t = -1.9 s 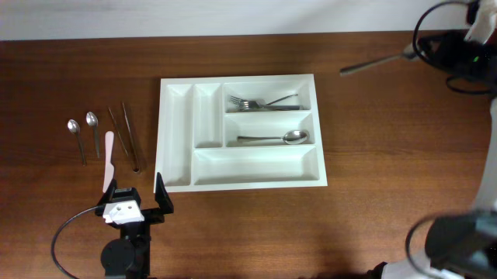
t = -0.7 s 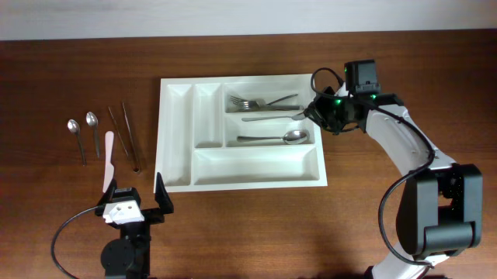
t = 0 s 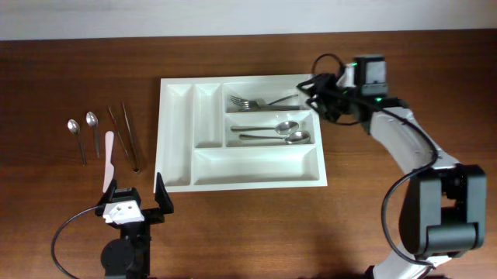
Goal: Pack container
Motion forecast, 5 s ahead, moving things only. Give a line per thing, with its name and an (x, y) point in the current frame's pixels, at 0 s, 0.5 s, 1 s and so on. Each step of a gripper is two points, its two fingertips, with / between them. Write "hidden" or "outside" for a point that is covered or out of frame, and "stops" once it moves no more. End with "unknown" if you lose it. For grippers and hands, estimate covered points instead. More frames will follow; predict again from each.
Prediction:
metal tongs: (127, 138) (127, 138) (127, 138) (127, 138) (127, 138) (127, 138) (127, 138) (127, 138) (127, 138) (127, 139) (123, 127)
left gripper: (113, 179)/(159, 173) (113, 179)/(159, 173) (113, 179)/(159, 173) (118, 181)/(164, 177) (123, 148)/(150, 158) (127, 116)/(137, 139) (131, 117)/(140, 137) (124, 134)/(141, 138) (117, 144)/(140, 137) (121, 143)/(136, 138) (118, 127)/(129, 124)
right gripper: (297, 86)/(308, 103) (346, 74)/(356, 84) (432, 82)/(431, 92) stops

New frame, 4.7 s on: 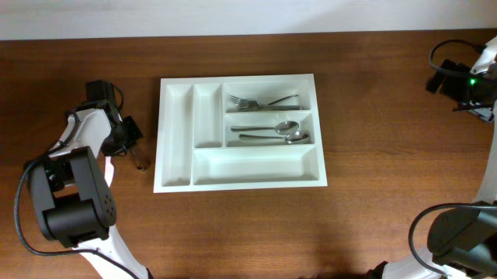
metal tongs: (127, 139) (120, 118) (123, 109) (144, 119) (164, 129) (178, 138) (182, 143) stops
left gripper: (123, 142)/(134, 139) (115, 117)/(125, 115) (118, 106)/(129, 105) (139, 117)/(149, 117) (159, 127)/(170, 128) (164, 127)/(179, 128) (116, 122)/(137, 119) (60, 129)/(82, 122) (64, 133)/(82, 128) (73, 126)/(93, 122) (73, 128)/(92, 126)

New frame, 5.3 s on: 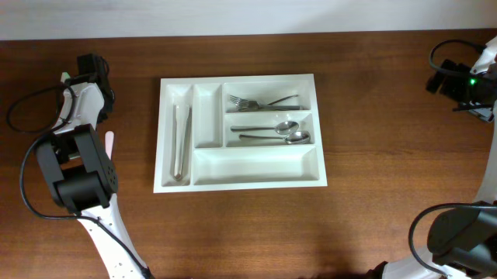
left gripper: (72, 126)/(89, 125) (73, 128)/(88, 126) (73, 129)/(87, 127) (74, 129)/(84, 128) (74, 130)/(81, 129) (76, 130)/(82, 129) (82, 126)/(87, 126) (93, 116)/(99, 116) (125, 107)/(130, 107) (186, 99)/(191, 100) (217, 98)/(222, 100)

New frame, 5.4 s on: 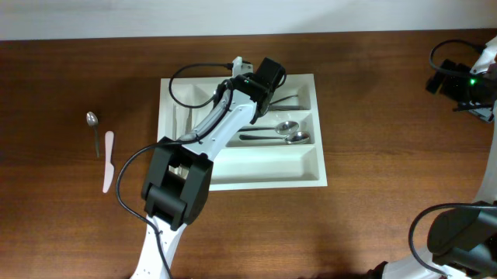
left gripper: (214, 105)/(219, 106) (203, 94)/(214, 97) (153, 75)/(169, 79) (93, 79)/(109, 82) (88, 98)/(105, 100) (83, 115)/(101, 116) (82, 122)/(100, 123) (85, 124)/(99, 125) (87, 124)/(98, 125) (89, 125)/(97, 125) (95, 119)/(101, 120)

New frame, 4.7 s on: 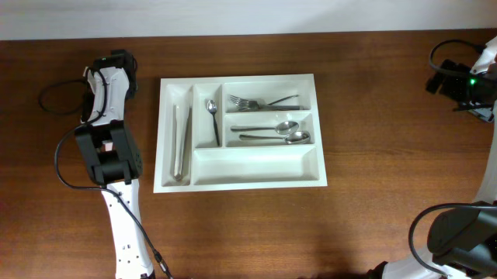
small metal teaspoon: hidden hidden hidden (154, 68) (206, 95) (207, 105) (208, 119) stops
left gripper: (90, 125)/(96, 125) (105, 109)/(112, 110) (131, 82)/(137, 84) (157, 56)/(163, 59) (210, 84)/(217, 88) (210, 95)/(216, 98) (206, 96)/(221, 100) (175, 73)/(190, 78) (82, 77)/(98, 104) (53, 93)/(65, 127) (97, 116)/(103, 139)

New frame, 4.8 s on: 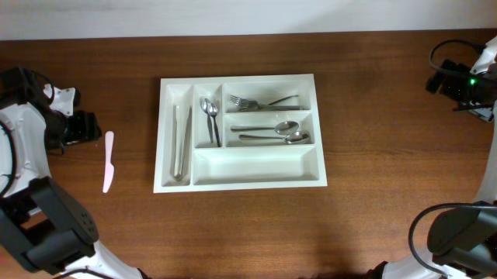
pale pink plastic knife: (109, 162) (109, 162) (109, 162) (109, 162) (110, 162) (106, 156) (91, 138) (150, 115) (213, 124) (243, 149) (250, 168)
left gripper: (93, 114)/(99, 137) (102, 120)/(108, 142) (103, 134)/(115, 142) (102, 146)/(118, 144) (105, 149)/(118, 148) (103, 142)/(111, 142) (88, 122)/(96, 122) (152, 100)/(159, 102) (223, 114)/(227, 120) (256, 144)/(257, 150) (265, 165)/(264, 170)

